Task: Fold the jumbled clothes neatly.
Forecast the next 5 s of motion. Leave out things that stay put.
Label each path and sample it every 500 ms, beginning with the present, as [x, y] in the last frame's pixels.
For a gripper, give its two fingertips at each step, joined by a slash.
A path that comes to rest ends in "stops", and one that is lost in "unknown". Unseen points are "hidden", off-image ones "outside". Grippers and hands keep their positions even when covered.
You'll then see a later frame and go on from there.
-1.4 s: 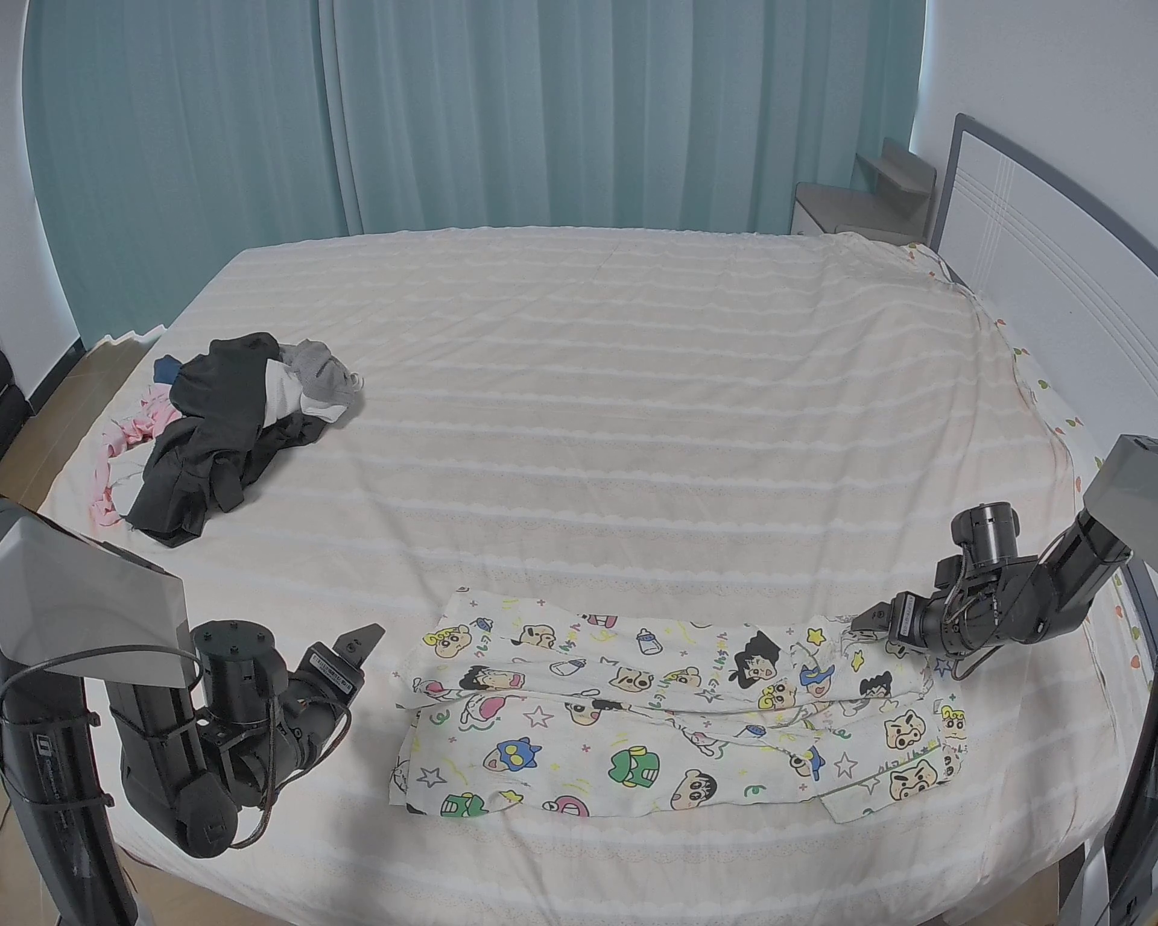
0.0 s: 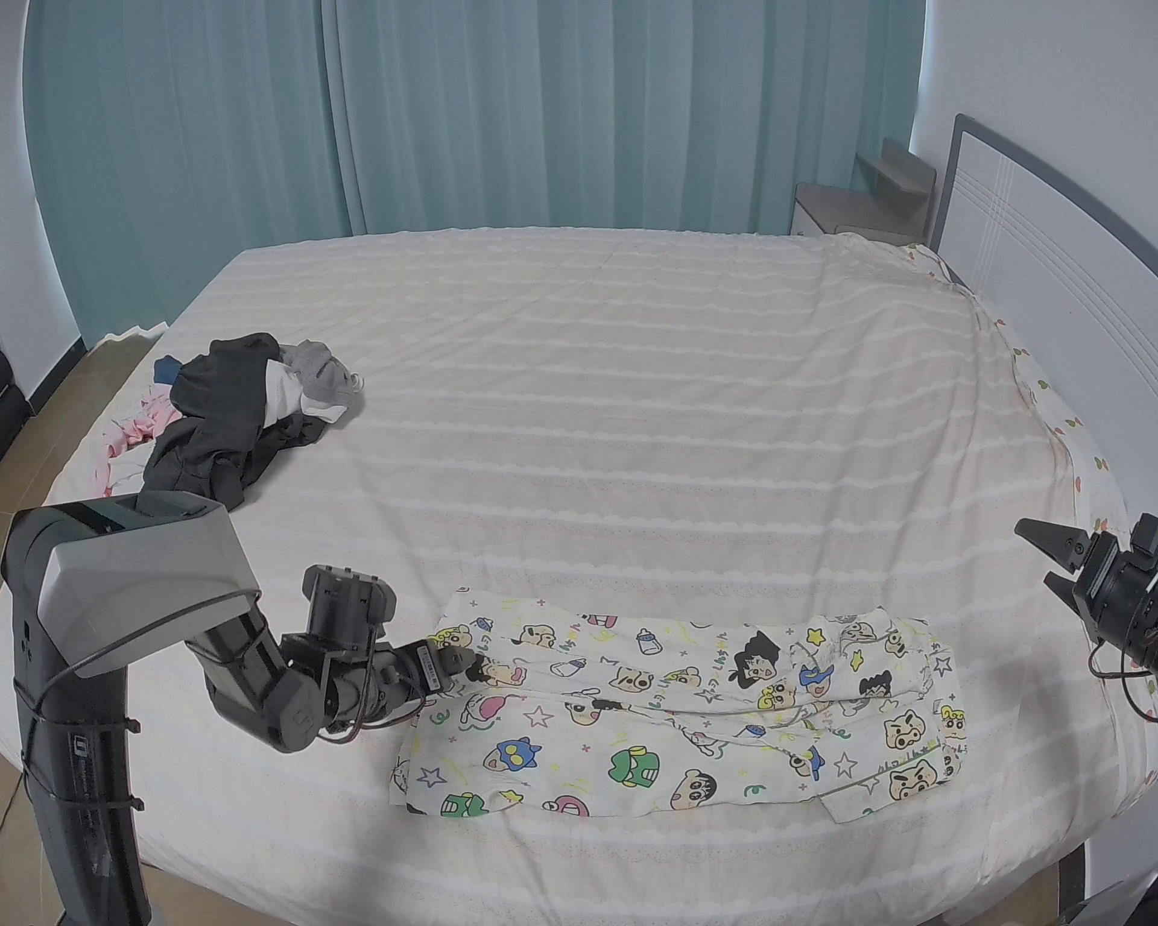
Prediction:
white cartoon-print shirt: [680, 711] [682, 711] [683, 711] [680, 711] [659, 711] [638, 711] [573, 714] [521, 713] [546, 702] [583, 692] [605, 696]
left gripper: [481, 655]/[452, 698] [488, 662]/[468, 693] [494, 670]/[483, 688] [491, 676]/[488, 683] [450, 676]/[447, 682] [408, 675]/[406, 680] [319, 641]/[317, 647] [259, 613]/[258, 618] [377, 574]/[375, 581] [523, 537]/[514, 550] [612, 519]/[581, 563]
right gripper: [1015, 524]/[1044, 577] [1016, 528]/[1045, 578] [1016, 531]/[1045, 580] [1016, 534]/[1045, 581] [1014, 537]/[1044, 584] [1012, 540]/[1043, 587] [1009, 545]/[1039, 592] stops

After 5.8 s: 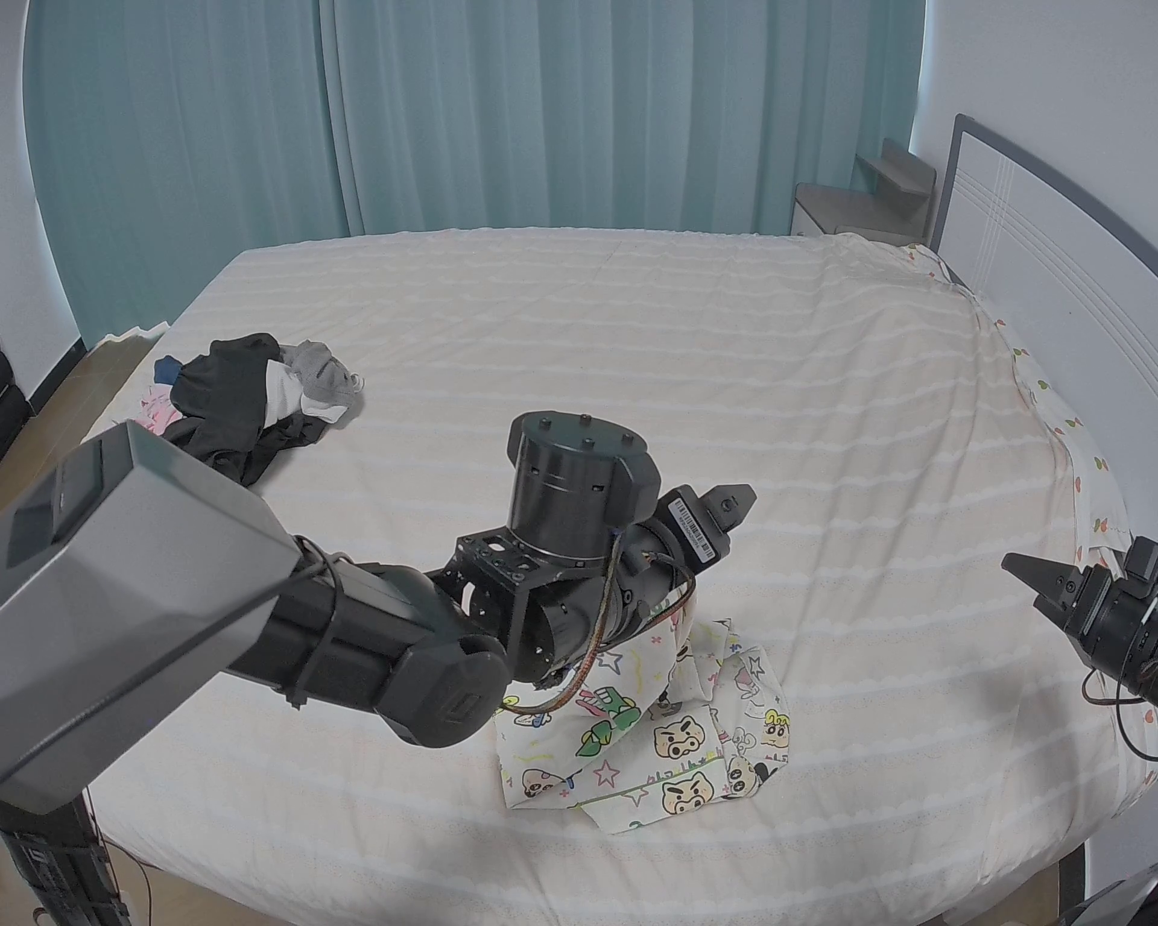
left gripper: [755, 490]/[688, 582] [749, 600]/[677, 635] [709, 524]/[626, 559] [548, 608]/[476, 654] [447, 666]/[392, 725] [400, 700]/[360, 770] [398, 708]/[358, 778] stops
right gripper: [1002, 561]/[1033, 602] [997, 568]/[1031, 608] [991, 579]/[1026, 617] [878, 620]/[930, 650] [745, 654]/[797, 681] [634, 679]/[669, 702] [673, 686]/[679, 690] [774, 660]/[782, 669] [816, 579]/[838, 617] [686, 622]/[706, 669] [684, 714]/[692, 728]

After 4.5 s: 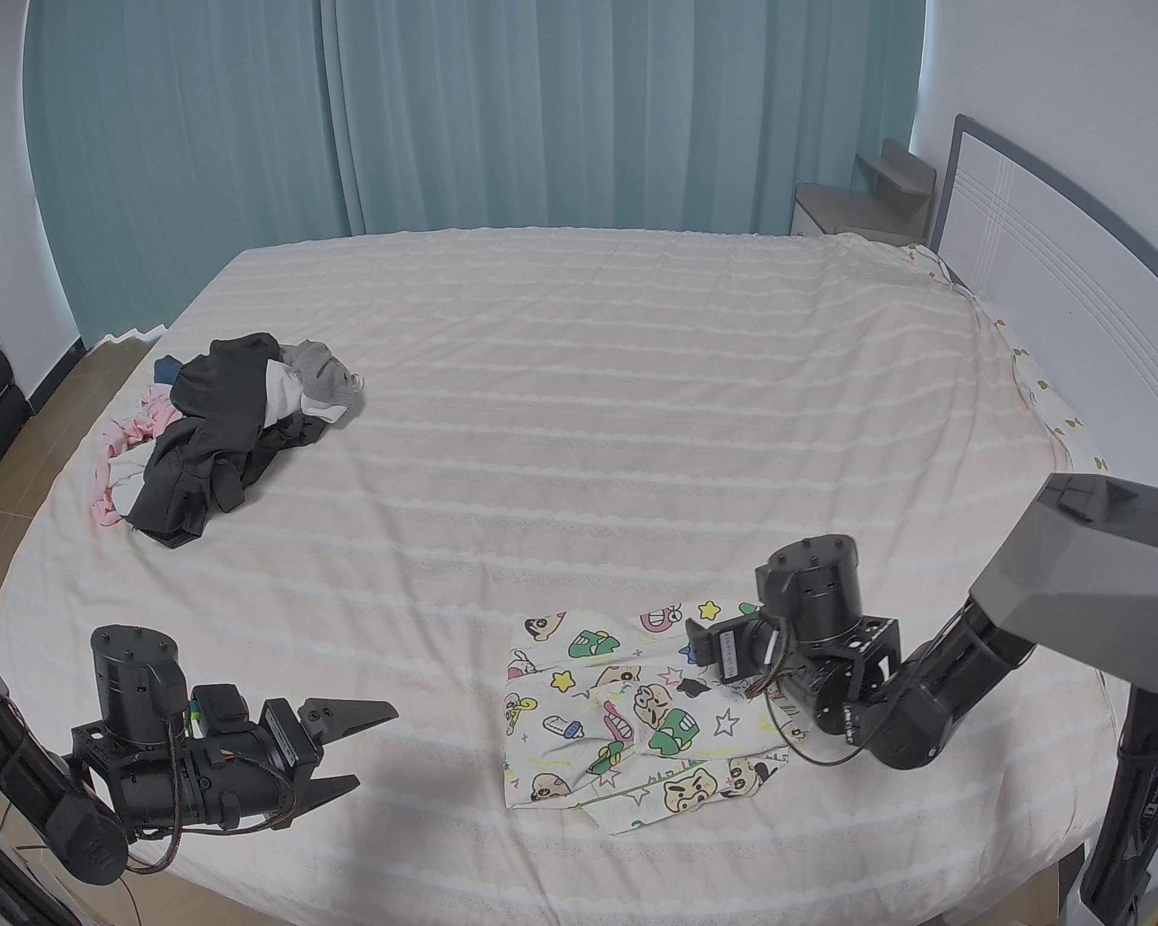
right gripper: [686, 622]/[706, 669] [684, 714]/[692, 728] [729, 742]/[736, 756] [782, 749]/[795, 777] [753, 753]/[790, 780] [736, 747]/[781, 774] [749, 767]/[764, 777] [782, 779]/[788, 784] [820, 787]/[823, 792] [814, 772]/[844, 791] [794, 685]/[836, 716]

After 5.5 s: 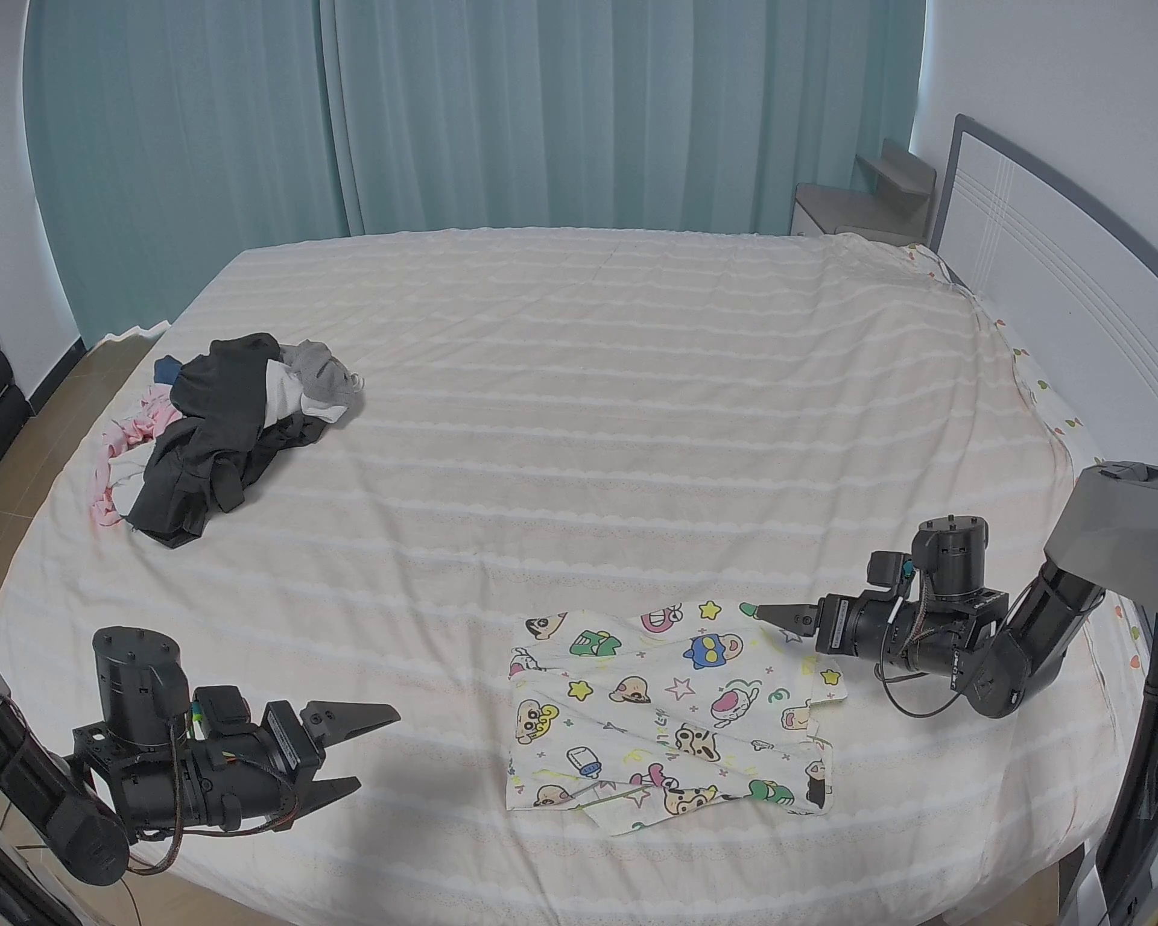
right gripper: [755, 611]/[796, 640] [762, 624]/[800, 649] [773, 617]/[799, 635] [786, 595]/[794, 605] [807, 575]/[811, 583] [811, 562]/[814, 568] [805, 573]/[840, 595] [781, 648]/[821, 670] [761, 703]/[804, 724] [745, 729]/[788, 748] [772, 743]/[795, 755]

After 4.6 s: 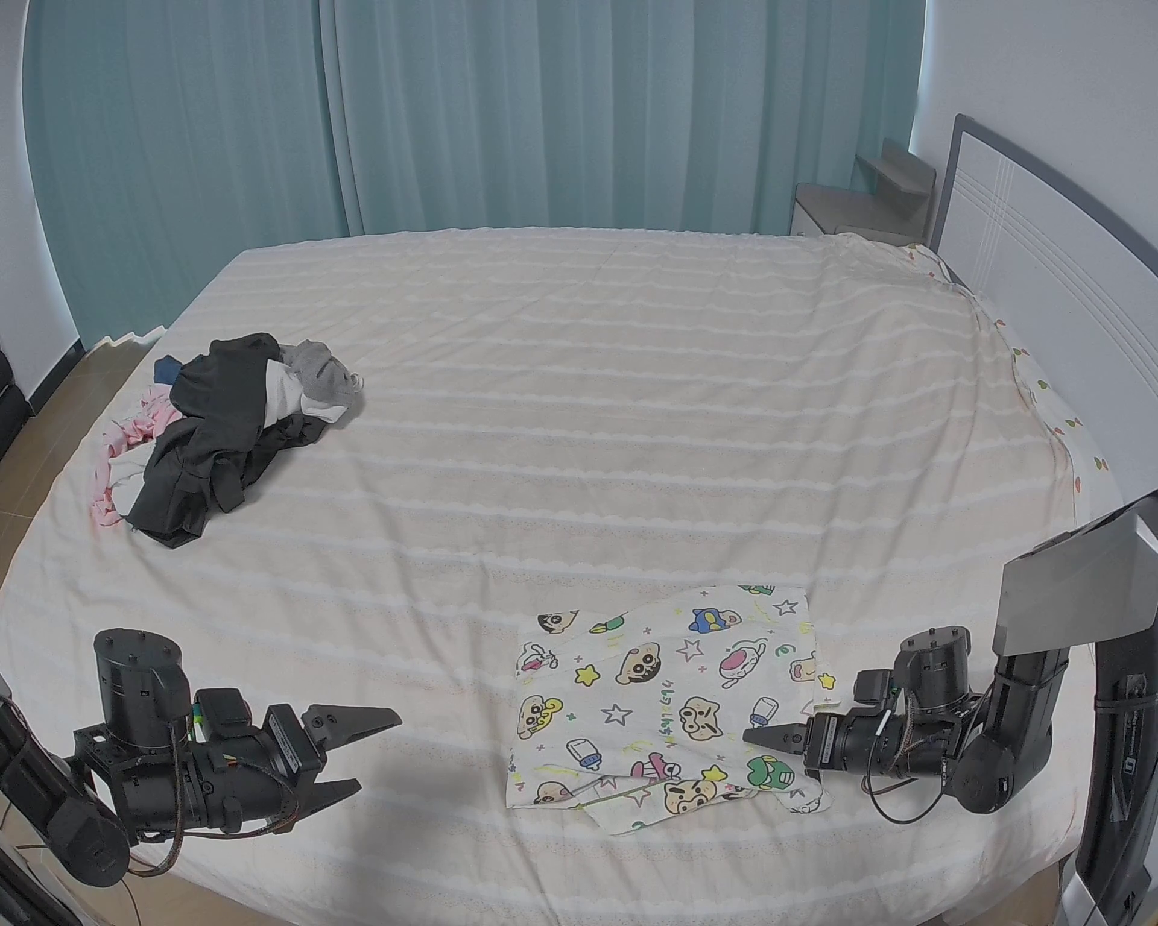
white cartoon-print shirt: [666, 705] [671, 706] [682, 708] [691, 710] [686, 711] [686, 711] [686, 711] [686, 711] [680, 711] stops
left gripper: [402, 720]/[362, 785] [402, 720]/[362, 785] [402, 720]/[362, 785] [403, 716]/[362, 781] [427, 697]/[383, 757] [530, 659]/[477, 705] [603, 689]/[551, 733] [615, 686]/[567, 736] [601, 706]/[586, 725] [596, 712]/[589, 722] [594, 712]/[588, 722]
right gripper: [742, 734]/[785, 752] [779, 746]/[798, 756] [812, 756]/[815, 761] [821, 755]/[835, 765] [808, 729]/[845, 750] [801, 677]/[841, 704] [796, 672]/[835, 700] [802, 670]/[839, 698] [787, 691]/[826, 715] [770, 706]/[805, 726] [753, 717]/[783, 734]

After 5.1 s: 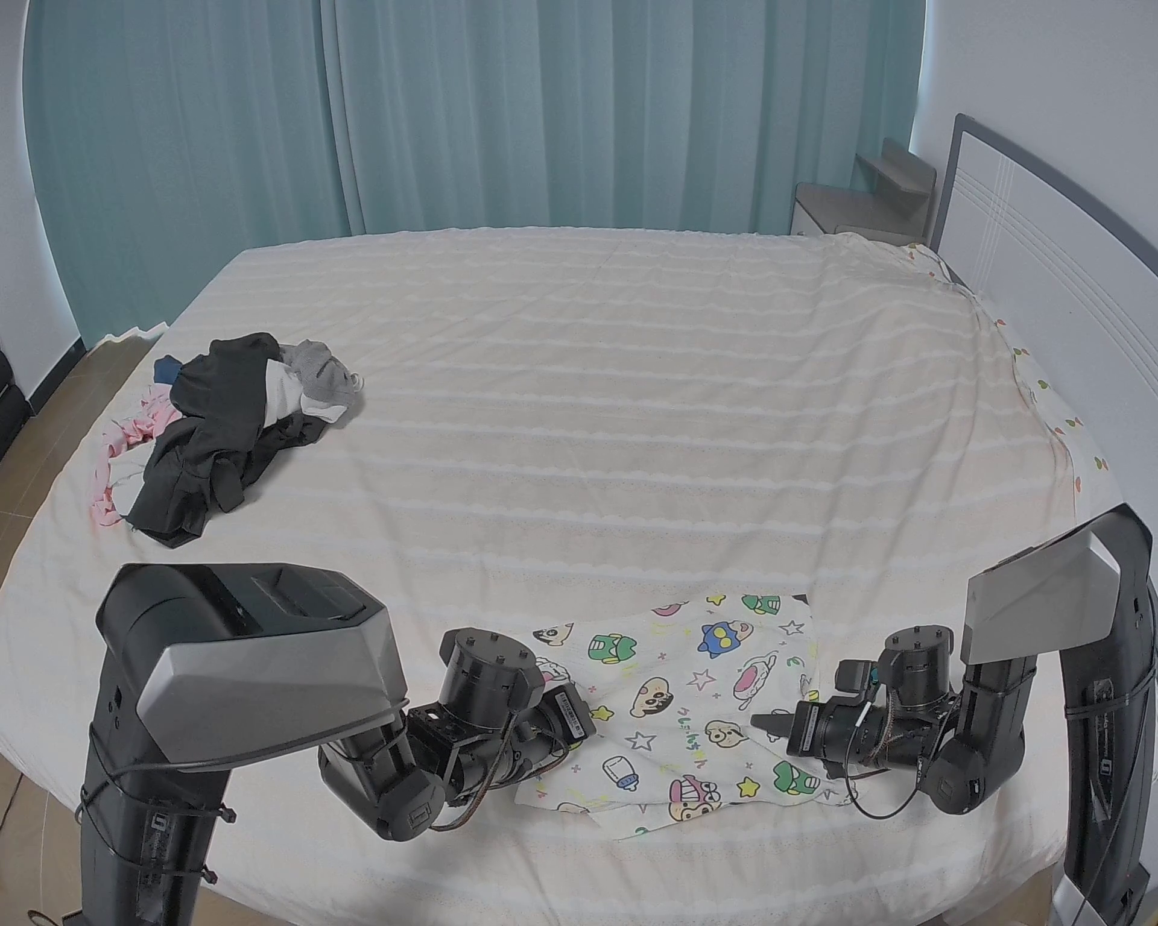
white cartoon-print shirt: [673, 711] [671, 713] [671, 714] [667, 717] [663, 720] [660, 721] [659, 720] [659, 727] stops
left gripper: [593, 713]/[588, 722] [592, 711]/[586, 720] [590, 711]/[584, 720] [584, 715]/[578, 724] [577, 719]/[572, 728] [573, 722]/[568, 731] [572, 722]/[567, 731] [572, 725]/[566, 734] [572, 727]/[566, 736] [559, 687]/[547, 715] [544, 637]/[522, 688]
right gripper: [749, 720]/[778, 736] [747, 727]/[753, 732] [746, 727]/[751, 732] [741, 729]/[746, 735] [736, 731]/[741, 737] [733, 732]/[738, 738] [733, 732]/[738, 738] [733, 737]/[738, 742] [733, 739]/[738, 745] [754, 719]/[769, 734] [782, 693]/[808, 720]

